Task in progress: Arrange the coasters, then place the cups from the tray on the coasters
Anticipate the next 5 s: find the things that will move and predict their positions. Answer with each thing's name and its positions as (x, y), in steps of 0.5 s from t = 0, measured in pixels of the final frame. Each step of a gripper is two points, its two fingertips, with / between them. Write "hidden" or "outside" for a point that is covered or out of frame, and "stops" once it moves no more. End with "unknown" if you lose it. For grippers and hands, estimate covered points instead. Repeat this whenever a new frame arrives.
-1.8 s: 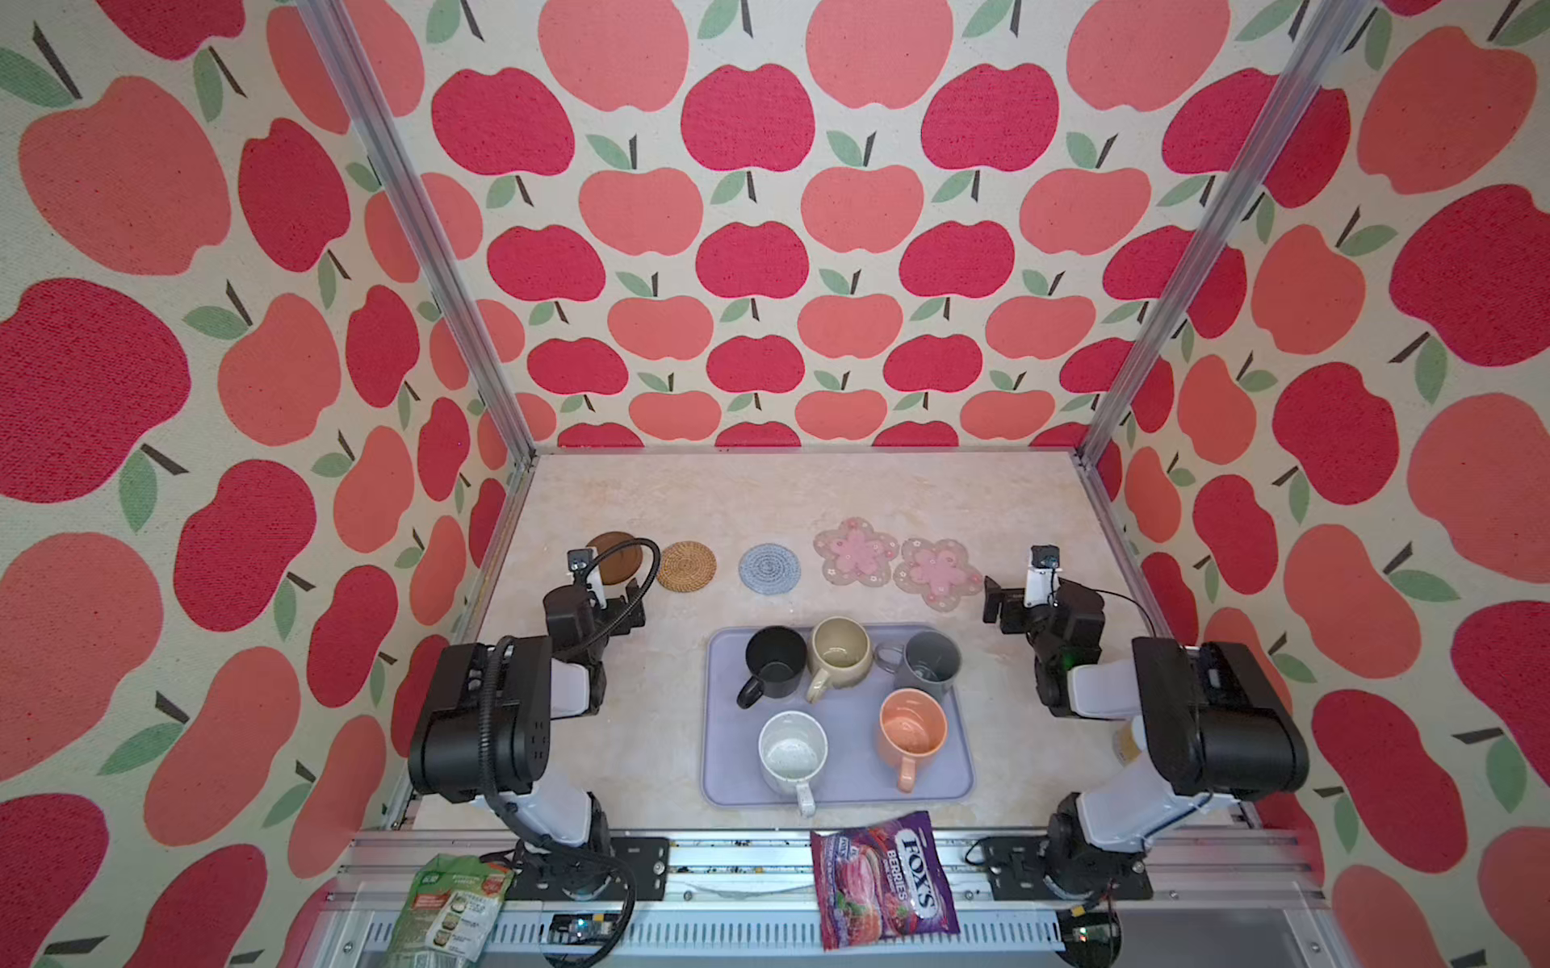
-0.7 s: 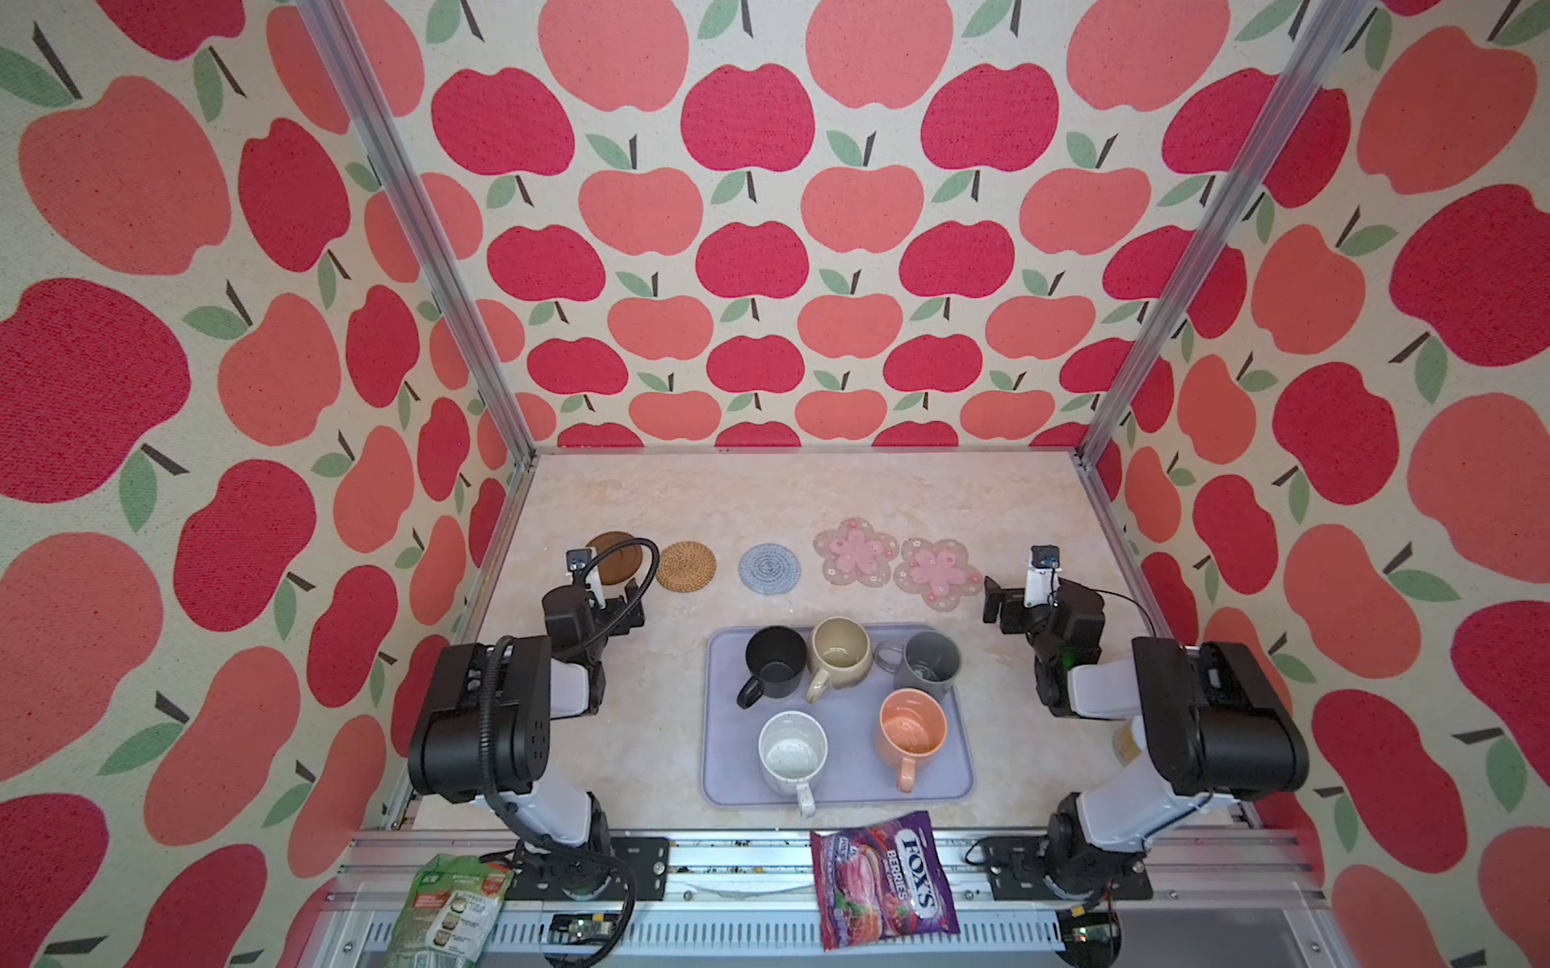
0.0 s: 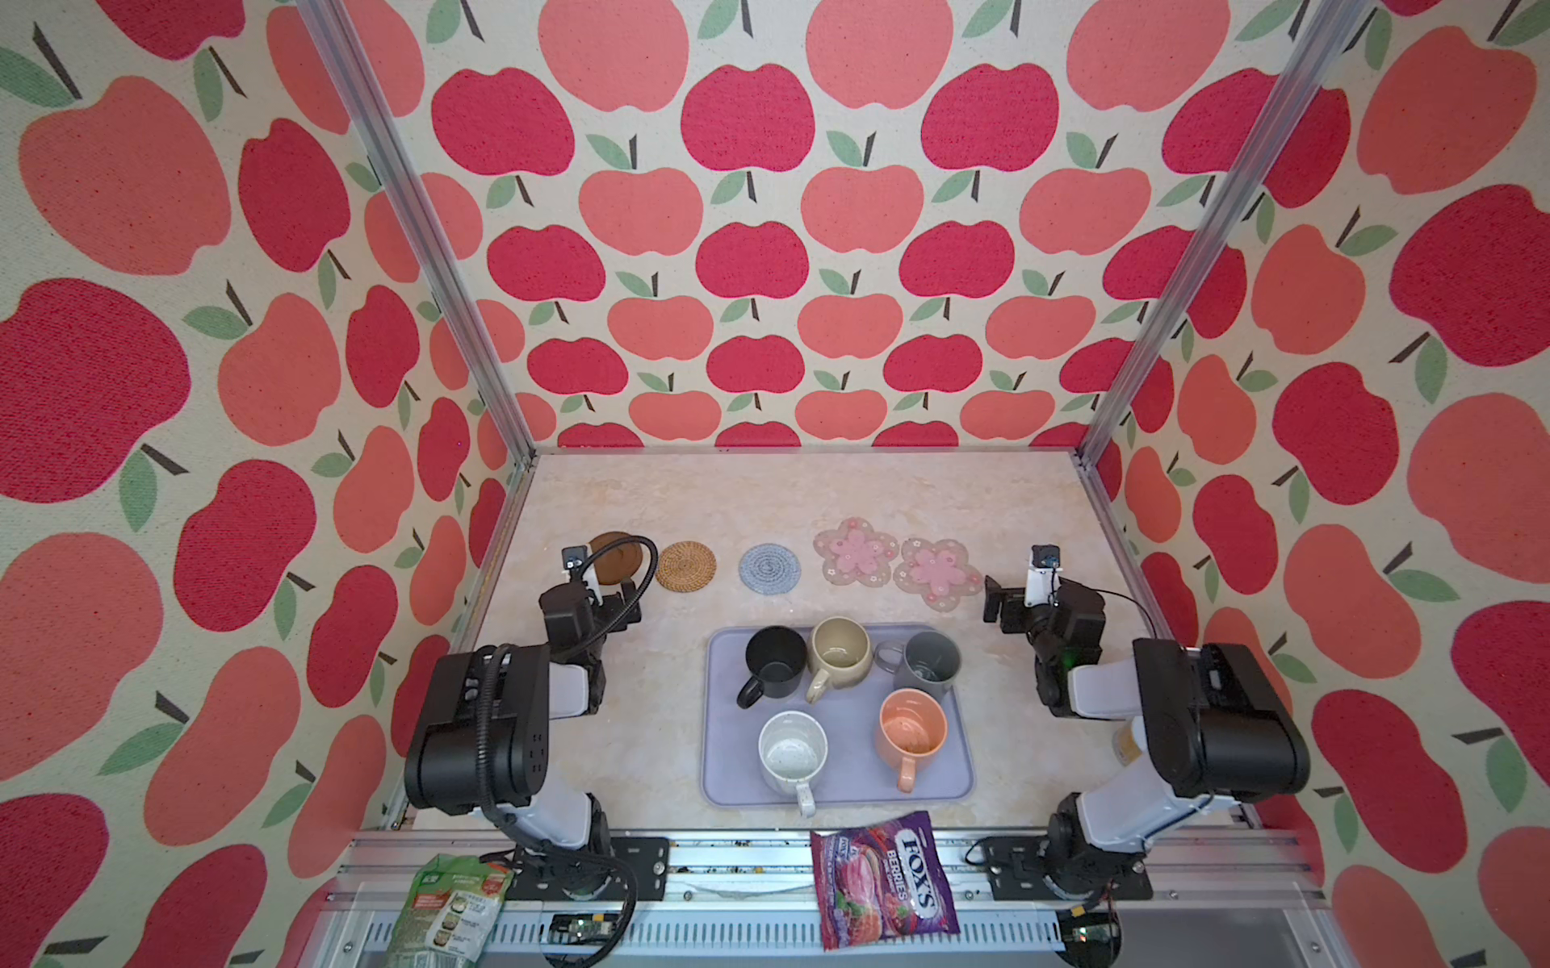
left gripper: (586, 581)/(630, 581) (572, 541)/(621, 541) (573, 515)/(622, 515) (595, 502)/(642, 502) (641, 496)/(684, 496) (689, 500)/(728, 500) (730, 514)/(763, 514) (772, 514)/(802, 516) (788, 506)/(814, 509) stops
right gripper: (986, 578)/(1032, 578) (998, 558)/(1046, 558) (995, 542)/(1044, 542) (988, 536)/(1036, 536) (983, 537)/(1031, 537) (978, 541)/(1023, 541) (971, 543)/(1014, 543) (959, 543)/(998, 543) (915, 530)/(947, 532) (883, 527)/(906, 529) (872, 531)/(893, 534)

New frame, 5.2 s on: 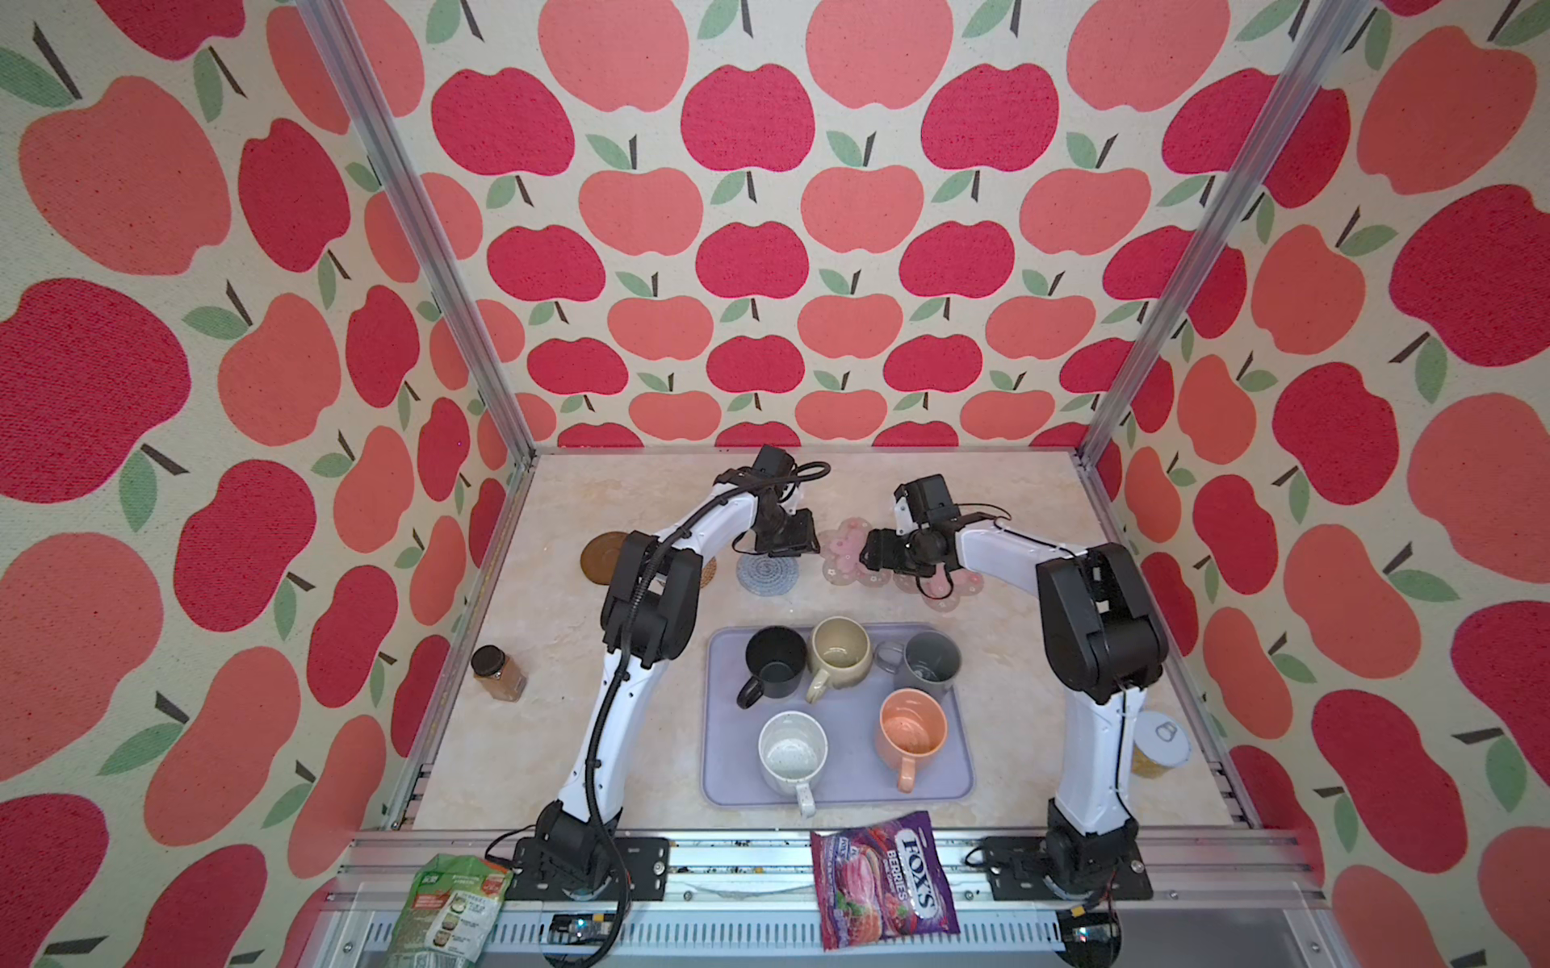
pink flower coaster: (855, 552) (852, 551) (845, 549) (828, 537) (806, 520) (780, 509) (760, 502) (747, 498) stops
left gripper: (792, 515)/(811, 513) (793, 518)/(810, 512) (794, 518)/(806, 508) (785, 511)/(797, 501) (763, 496)/(770, 489) (737, 487)/(744, 480) (716, 481)/(724, 474) (703, 479)/(710, 472) (694, 477)/(702, 470) stops
right gripper: (869, 532)/(889, 535) (862, 526)/(881, 531) (855, 523)/(872, 528) (838, 511)/(852, 518) (819, 494)/(833, 501) (798, 481)/(810, 488) (780, 476)/(792, 483) stops

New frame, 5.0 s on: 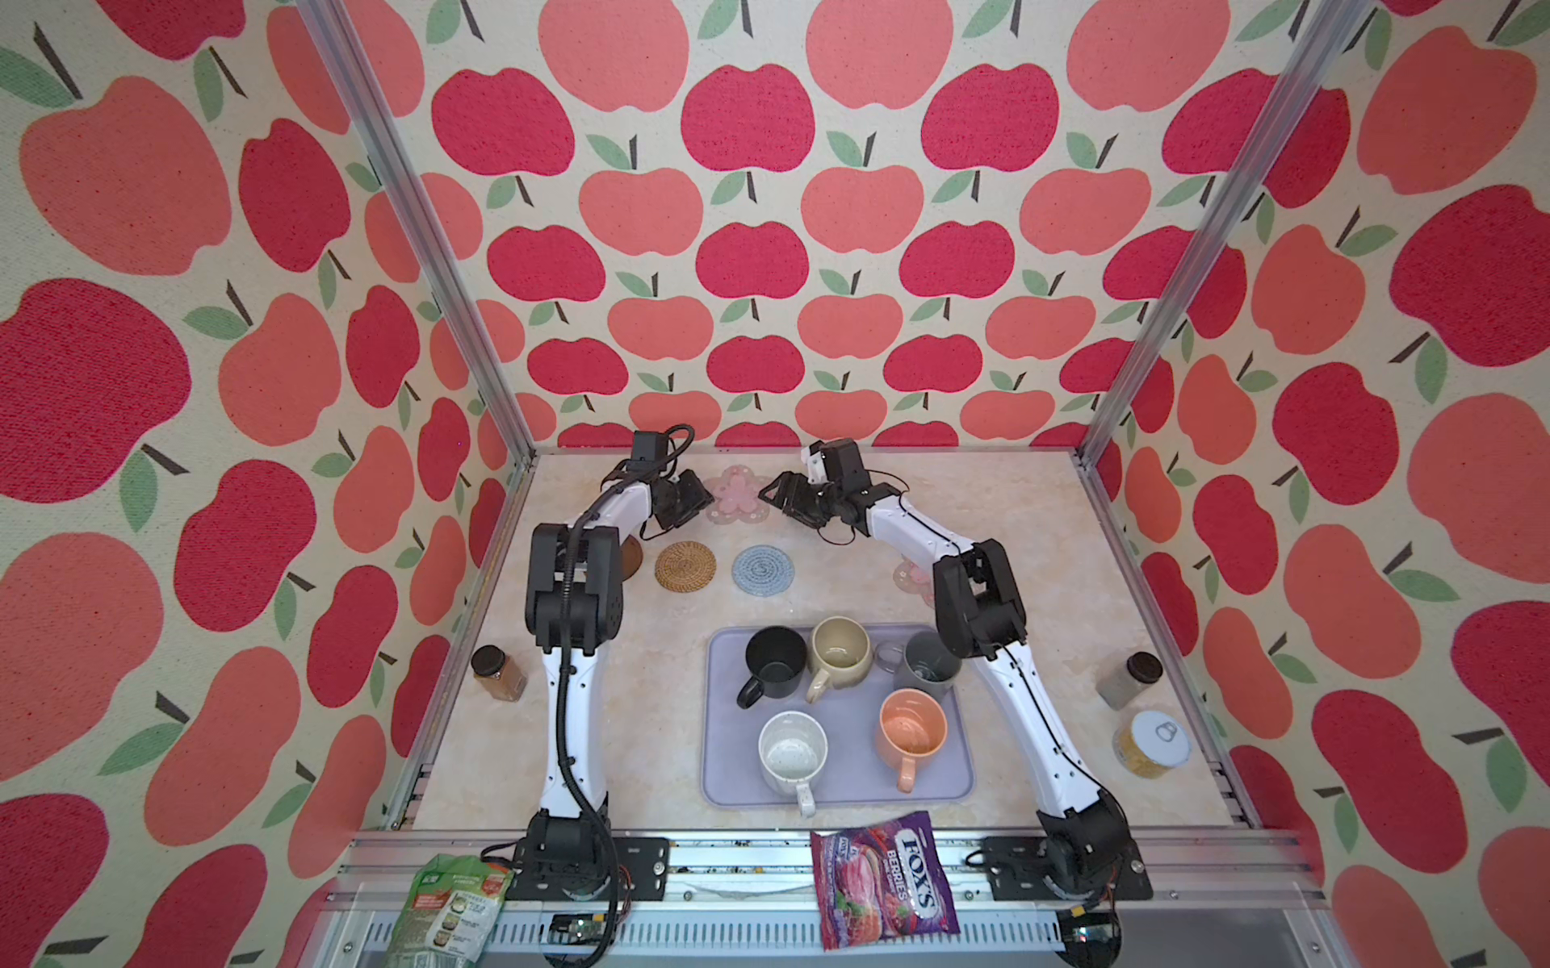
round blue-grey coaster: (763, 569) (763, 569) (763, 569) (763, 569) (764, 568) (769, 566) (786, 556) (802, 544) stops
left gripper: (683, 479)/(693, 472) (698, 490)/(712, 483) (719, 503)/(737, 499) (738, 519)/(759, 517) (748, 532)/(770, 530) (754, 532)/(776, 529) (769, 522)/(790, 520) (781, 512)/(802, 510) (788, 502)/(810, 497) (729, 481)/(747, 473) (671, 497)/(691, 490)
right gripper: (777, 472)/(787, 479) (810, 489)/(823, 494) (839, 506)/(857, 509) (861, 519)/(882, 522) (867, 524)/(890, 527) (879, 528)/(904, 531) (884, 540)/(911, 540) (883, 547)/(910, 547) (873, 543)/(899, 543) (849, 521)/(872, 522) (822, 508)/(844, 511)

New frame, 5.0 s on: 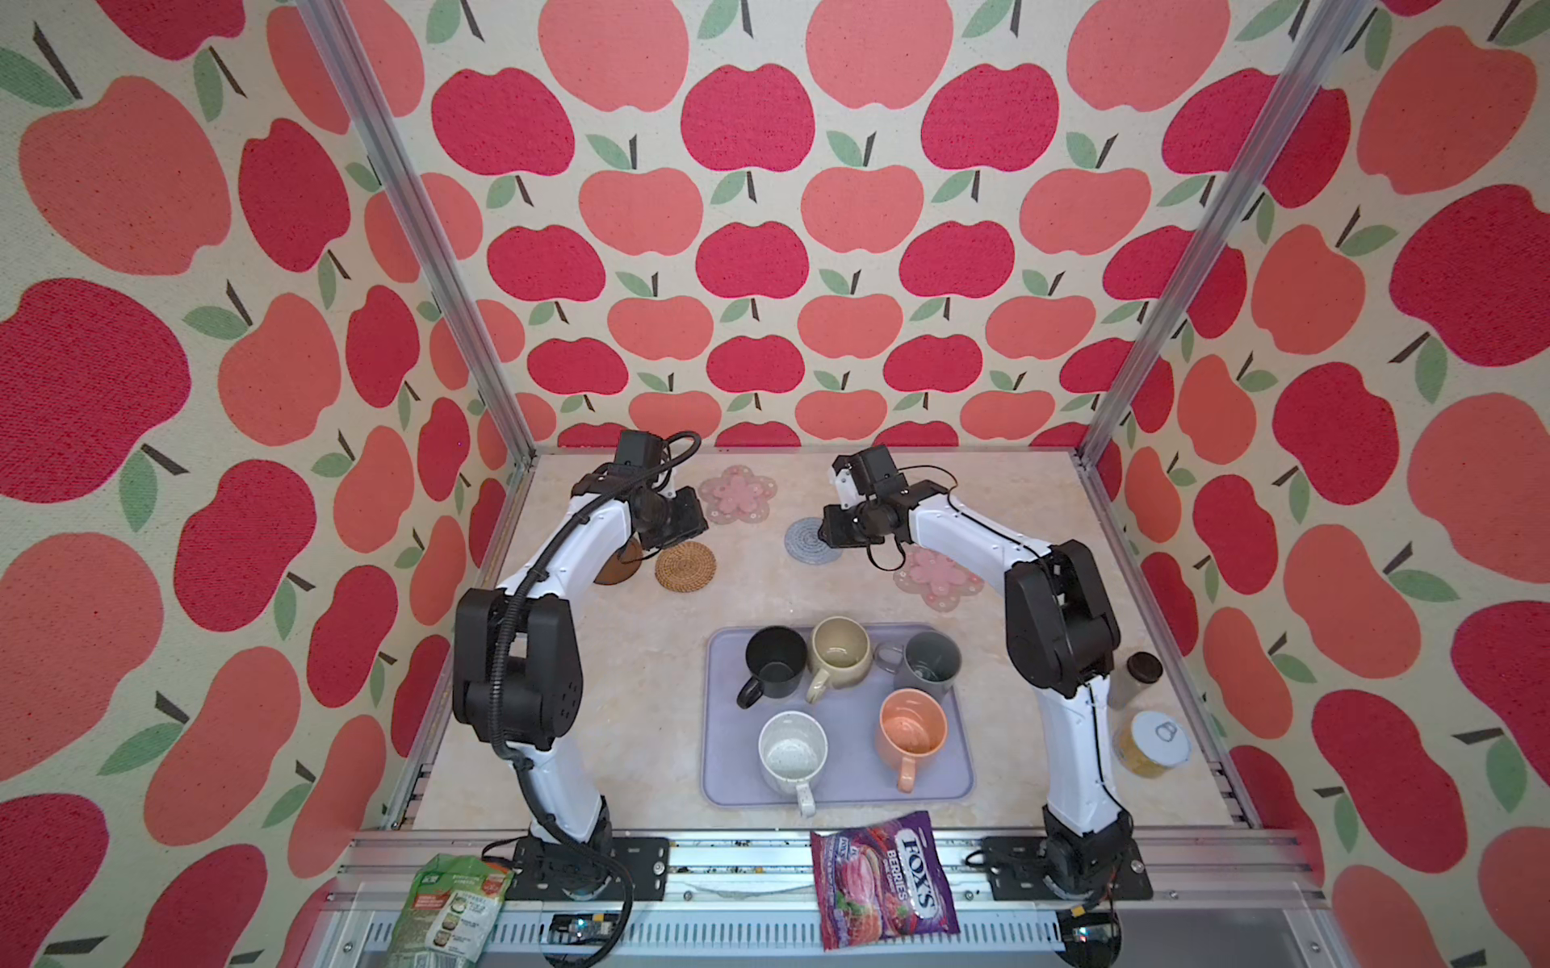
round blue-grey coaster: (814, 540) (814, 540) (814, 540) (828, 528) (843, 515) (857, 499) stops
left gripper: (673, 496)/(693, 489) (644, 511)/(664, 503) (637, 508)/(656, 501) (638, 509)/(658, 502) stops
right gripper: (823, 508)/(845, 511) (806, 511)/(828, 513) (804, 513)/(826, 515) (821, 501)/(842, 503) (838, 489)/(857, 491) (852, 474)/(872, 477) (857, 469)/(877, 472) stops

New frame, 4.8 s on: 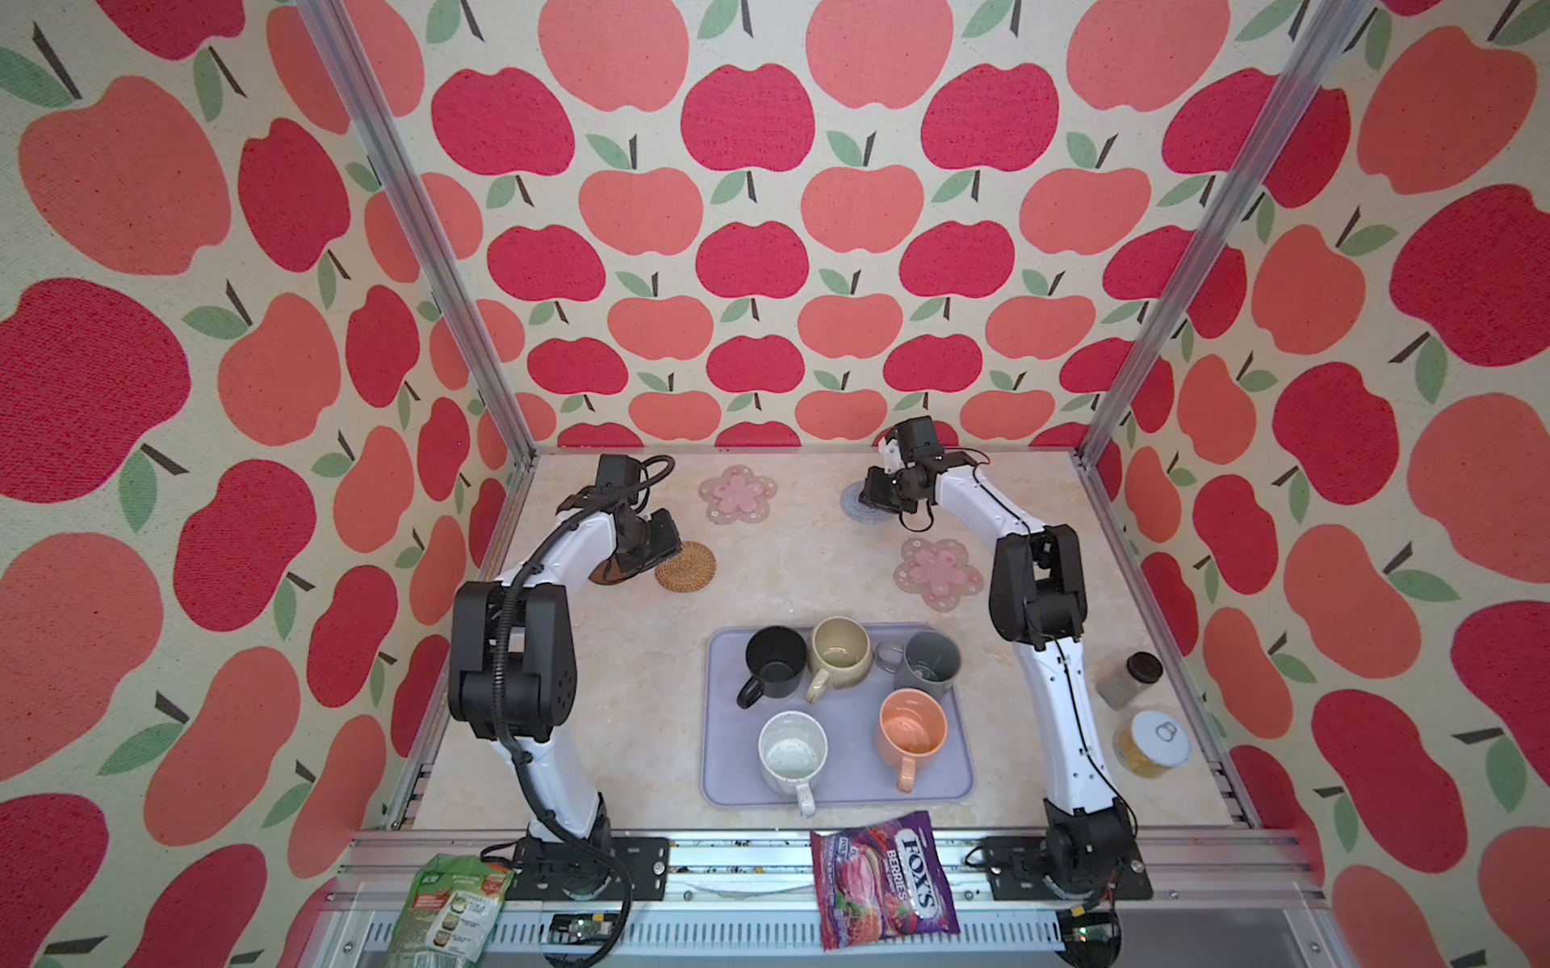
left gripper: (647, 518)/(666, 511) (647, 518)/(666, 511) (649, 522)/(668, 514) (651, 523)/(670, 517) (650, 521)/(669, 514) (640, 519)/(660, 512) (666, 513)/(688, 506) (744, 518)/(763, 511) (747, 514)/(766, 507) (735, 513)/(755, 506) (724, 517)/(743, 510)
right gripper: (869, 469)/(884, 477) (867, 467)/(881, 472) (875, 463)/(889, 468) (875, 462)/(888, 471) (873, 452)/(888, 458) (879, 474)/(893, 482) (913, 499)/(928, 506) (966, 532)/(983, 540) (980, 558)/(997, 566) (980, 554)/(991, 564) (970, 534)/(977, 548)

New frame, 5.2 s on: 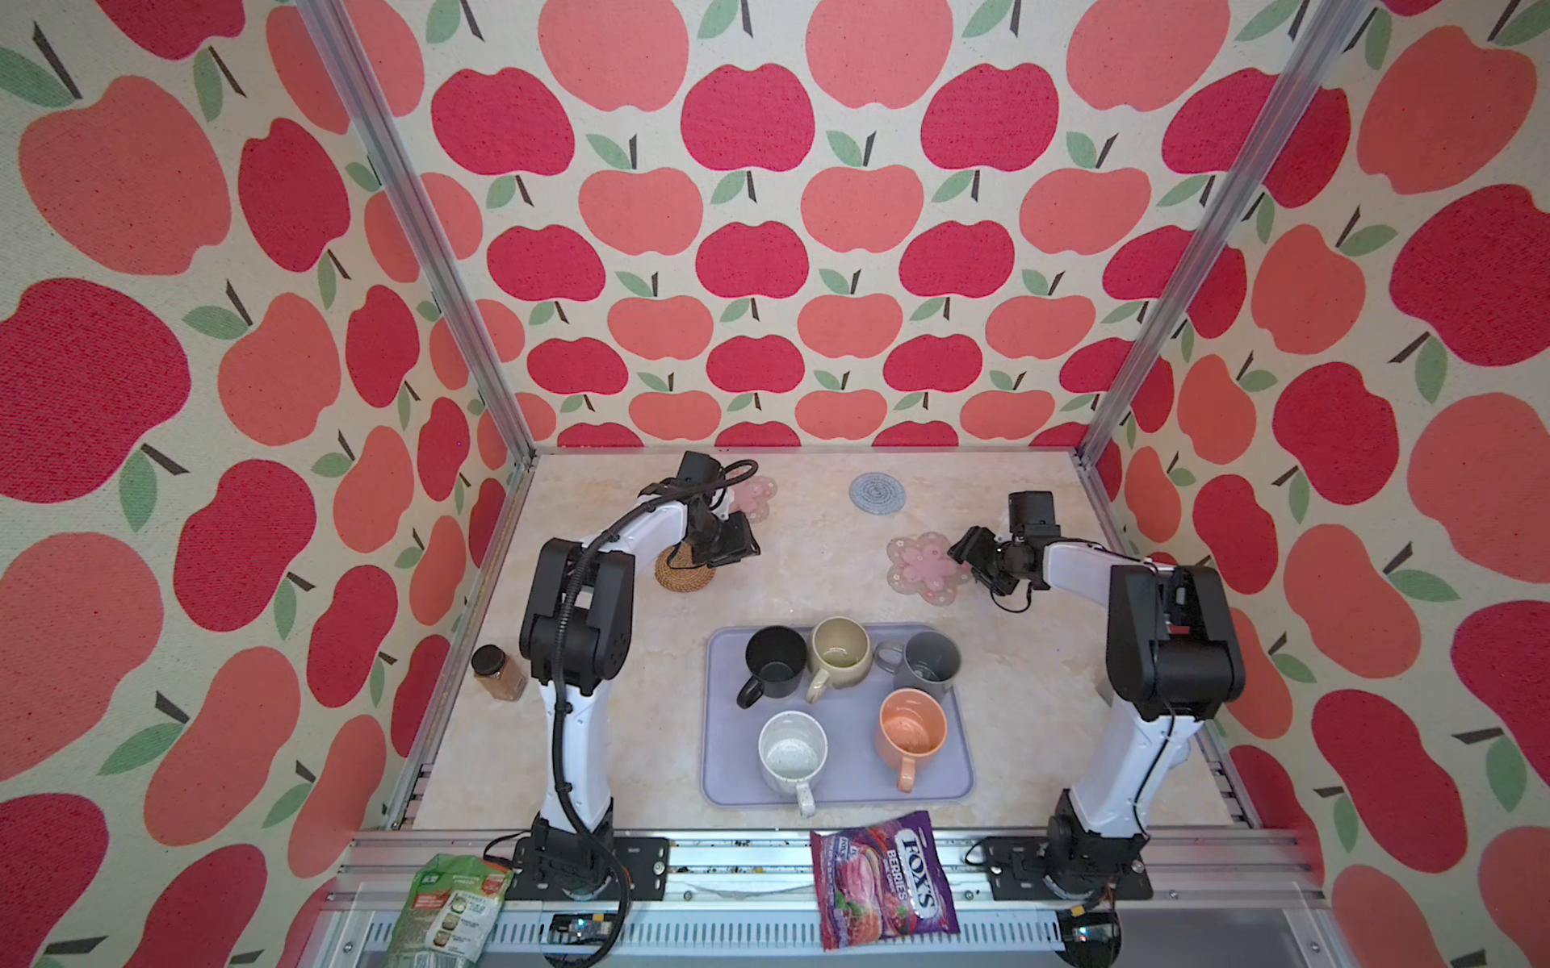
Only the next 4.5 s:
pink flower coaster: (928, 566) (903, 564) (891, 566) stops
left gripper: (722, 520)/(741, 513) (722, 523)/(741, 515) (714, 521)/(733, 513) (708, 520)/(728, 513) (688, 519)/(707, 511) (673, 518)/(693, 511) (710, 525)/(729, 518) (739, 520)/(756, 513) (690, 498)/(703, 489) (673, 501)/(687, 492)
right gripper: (966, 528)/(974, 542) (937, 513)/(949, 523) (925, 517)/(937, 527) (921, 520)/(933, 529) (924, 522)/(936, 532) (937, 515)/(949, 525) (940, 515)/(952, 525) (879, 503)/(891, 511) (833, 524)/(847, 531) (825, 529)/(840, 537)

